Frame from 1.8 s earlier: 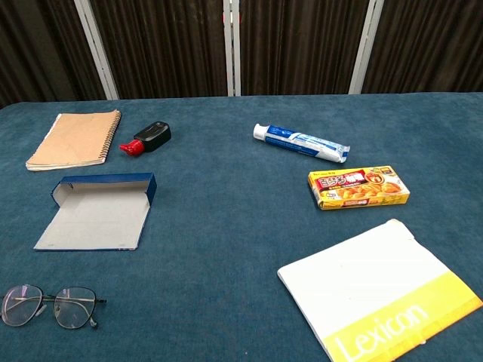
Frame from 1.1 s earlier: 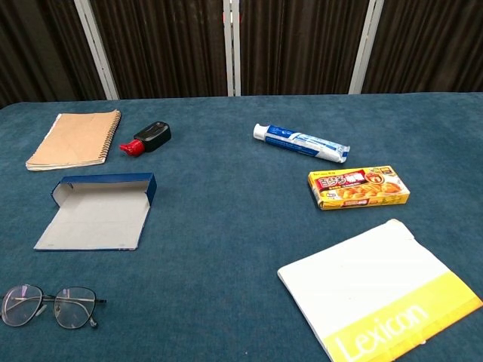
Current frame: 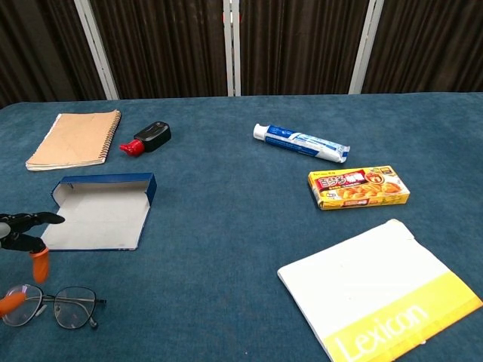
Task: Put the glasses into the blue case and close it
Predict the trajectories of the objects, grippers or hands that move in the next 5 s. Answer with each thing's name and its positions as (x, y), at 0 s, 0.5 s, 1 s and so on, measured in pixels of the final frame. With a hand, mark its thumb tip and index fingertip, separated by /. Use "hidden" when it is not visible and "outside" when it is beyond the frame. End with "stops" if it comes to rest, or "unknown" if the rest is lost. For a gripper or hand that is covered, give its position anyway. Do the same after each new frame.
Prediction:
wire-rimmed glasses: (50, 306) (50, 306) (50, 307) (53, 302) (66, 265) (94, 199) (98, 201) (101, 200) (102, 200) (104, 198) (107, 195)
robot hand with orange fingertips: (25, 296)/(40, 281) (33, 302)/(46, 290) (39, 304)/(48, 295) (44, 294)/(49, 290) (58, 256)/(63, 256) (89, 192)/(93, 190) (94, 195)/(98, 192) (95, 197)/(105, 178) (98, 202)/(114, 148) (108, 200)/(122, 135) (112, 191)/(127, 128)

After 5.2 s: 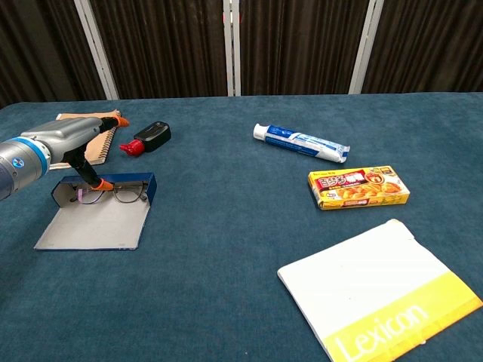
blue glasses case: (99, 211) (99, 211) (99, 211) (99, 211) (99, 211) (99, 211) (99, 211) (100, 206) (103, 195) (105, 192) (103, 198)
robot hand with orange fingertips: (112, 187)/(128, 124) (100, 197)/(122, 127) (68, 233)/(101, 156) (76, 253)/(110, 186) (88, 253)/(117, 190) (90, 254)/(115, 195) (89, 253)/(115, 201) (88, 244)/(110, 198) (89, 218)/(108, 188) (89, 217)/(103, 199) (89, 221)/(92, 213)

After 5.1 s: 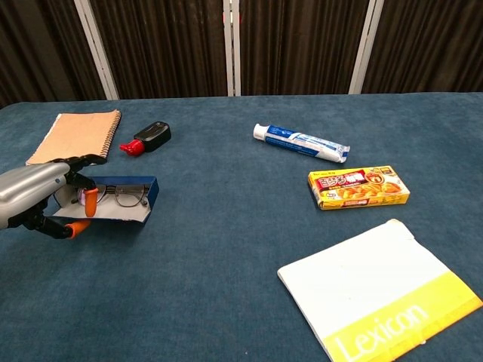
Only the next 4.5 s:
wire-rimmed glasses: (110, 196) (97, 221) (99, 223) (107, 214) hidden hidden hidden hidden hidden hidden
blue glasses case: (103, 200) (88, 222) (90, 226) (102, 213) (104, 211) (104, 211) (104, 214) (99, 221) (92, 225) (91, 225)
robot hand with orange fingertips: (89, 221)/(90, 216) (60, 236)/(60, 230) (70, 233)/(73, 223) (85, 213)/(87, 204) (99, 202)/(105, 176) (99, 213)/(124, 141) (95, 234)/(123, 171) (100, 247)/(120, 205) (97, 248)/(121, 202) (55, 209)/(85, 136)

